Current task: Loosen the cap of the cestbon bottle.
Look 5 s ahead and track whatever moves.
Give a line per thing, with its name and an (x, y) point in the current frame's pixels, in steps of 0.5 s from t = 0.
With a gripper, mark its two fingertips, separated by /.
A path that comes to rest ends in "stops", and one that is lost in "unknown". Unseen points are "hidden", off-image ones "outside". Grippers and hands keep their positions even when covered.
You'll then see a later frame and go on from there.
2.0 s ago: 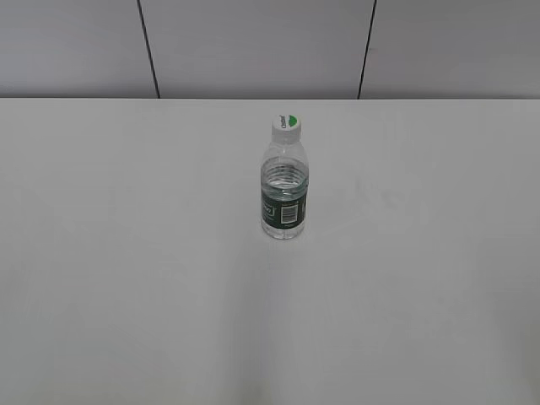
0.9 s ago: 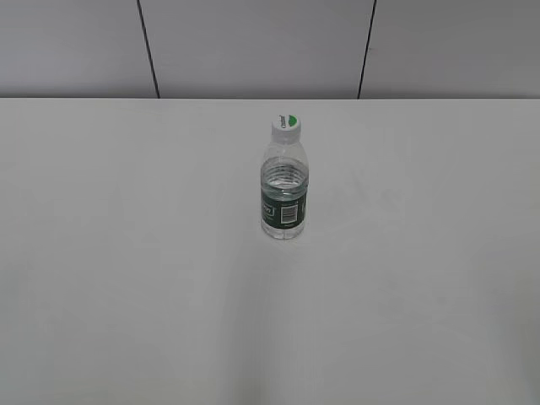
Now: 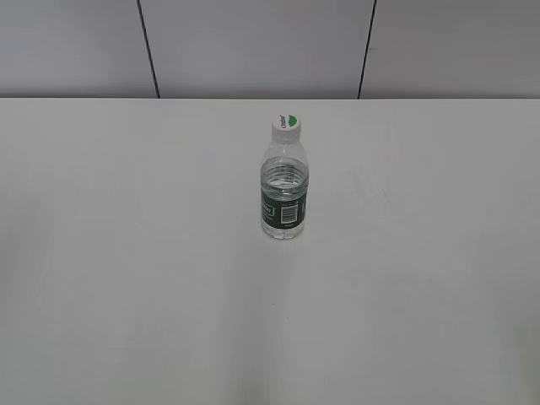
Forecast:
robot's left gripper: outside outside (16, 68)/(46, 72) (117, 141)/(137, 147) (184, 155)/(195, 166) (200, 167)/(210, 179) (232, 175)/(250, 200) (261, 191)/(278, 216) (291, 188)/(307, 215) (304, 185)/(322, 211) (305, 188)/(321, 211)

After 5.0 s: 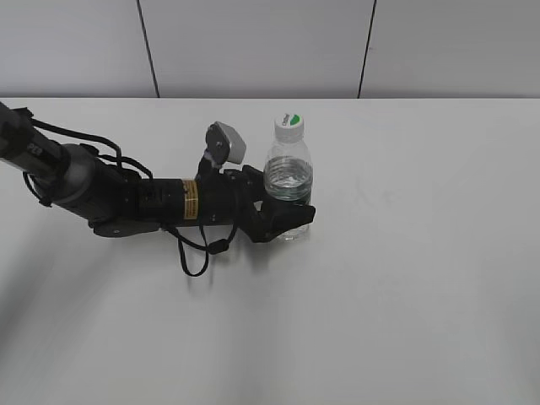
clear water bottle with green label: (289, 185) (289, 184) (303, 205) (334, 233) (369, 259) (368, 258) (367, 254) (367, 250) (366, 246) stops
white and green bottle cap: (289, 125) (289, 122) (302, 139) (341, 166) (385, 194) (384, 194) (383, 192) (382, 188) (380, 184) stops
robot's left gripper: (305, 188)/(321, 211) (306, 189)/(321, 209) (320, 208)/(328, 233) (373, 252)/(378, 287) (389, 264)/(395, 302) (387, 263)/(393, 302) (386, 256)/(393, 294) (385, 253)/(393, 290) (385, 249)/(394, 285) (384, 246)/(394, 282) (383, 244)/(393, 281)
robot's right gripper: outside outside outside outside outside outside outside outside (495, 109)/(536, 117) (454, 78)/(492, 90) (396, 90)/(435, 99)

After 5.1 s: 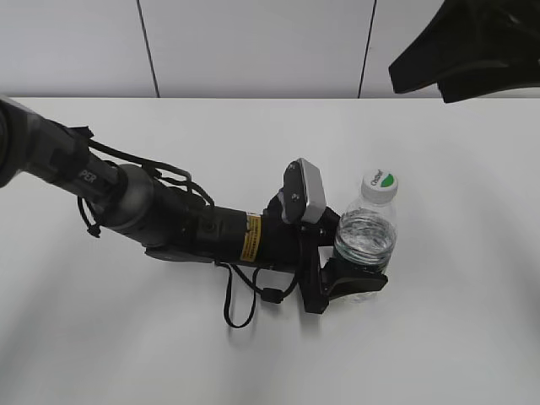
robot's right gripper: (395, 85)/(434, 95) (375, 131)/(416, 148) (357, 142)/(402, 149) (355, 171)/(401, 172) (351, 184)/(396, 185) (361, 185)/(386, 185) (364, 188)/(385, 183) (369, 193)/(376, 179) (344, 166)/(389, 161) (352, 170)/(404, 180) (353, 183)/(394, 189)

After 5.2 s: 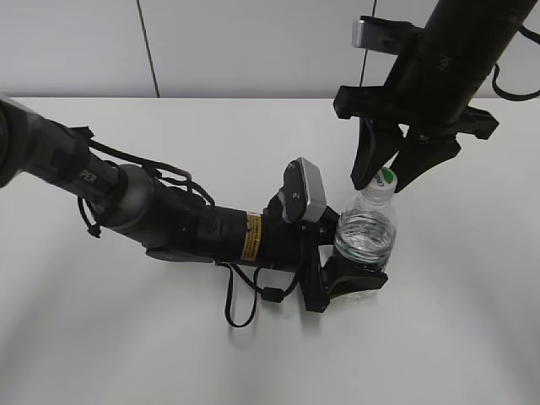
robot's right gripper: (360, 185)/(387, 188) (365, 191)/(379, 181) (368, 196)/(370, 174) (350, 186)/(372, 164) (342, 167)/(394, 176) (347, 169)/(400, 178) (347, 177)/(398, 184) (357, 181)/(387, 184) (359, 183)/(385, 183) (363, 188)/(378, 178) (364, 186)/(378, 175)

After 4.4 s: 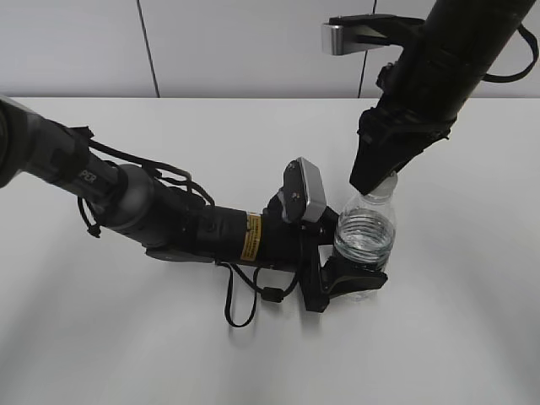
white and green bottle cap: (380, 180) (381, 181) (381, 181) (378, 177) (376, 176) (375, 175) (375, 175) (375, 175) (375, 174) (375, 169) (384, 162)
robot's right gripper: (363, 188)/(378, 178) (364, 186)/(378, 175) (366, 187)/(377, 174) (364, 186)/(370, 170) (361, 185)/(367, 170) (360, 185)/(366, 169) (360, 185)/(366, 169) (360, 184)/(366, 169) (360, 184)/(366, 168) (360, 180)/(366, 164) (362, 165)/(368, 149)

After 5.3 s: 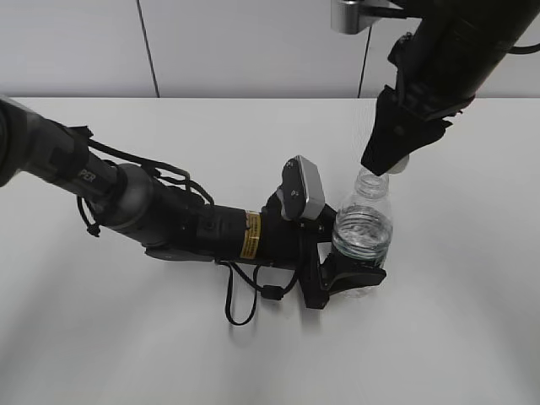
white and green bottle cap: (391, 158) (444, 141) (465, 185) (479, 245) (481, 279) (476, 291) (472, 302) stops
robot's left gripper: (381, 240)/(392, 276) (381, 240)/(391, 276) (381, 240)/(391, 276) (381, 240)/(391, 276) (381, 240)/(391, 276) (381, 240)/(391, 276) (381, 240)/(391, 276) (380, 239)/(392, 280) (373, 241)/(386, 285) (358, 256)/(369, 300) (338, 250)/(346, 293)
robot's right gripper: (371, 167)/(380, 154) (416, 156)/(431, 146) (489, 201)/(508, 194) (480, 283)/(501, 275) (466, 293)/(486, 286) (461, 306)/(481, 300) (454, 308)/(487, 297) (453, 292)/(490, 281) (454, 281)/(491, 271) stops

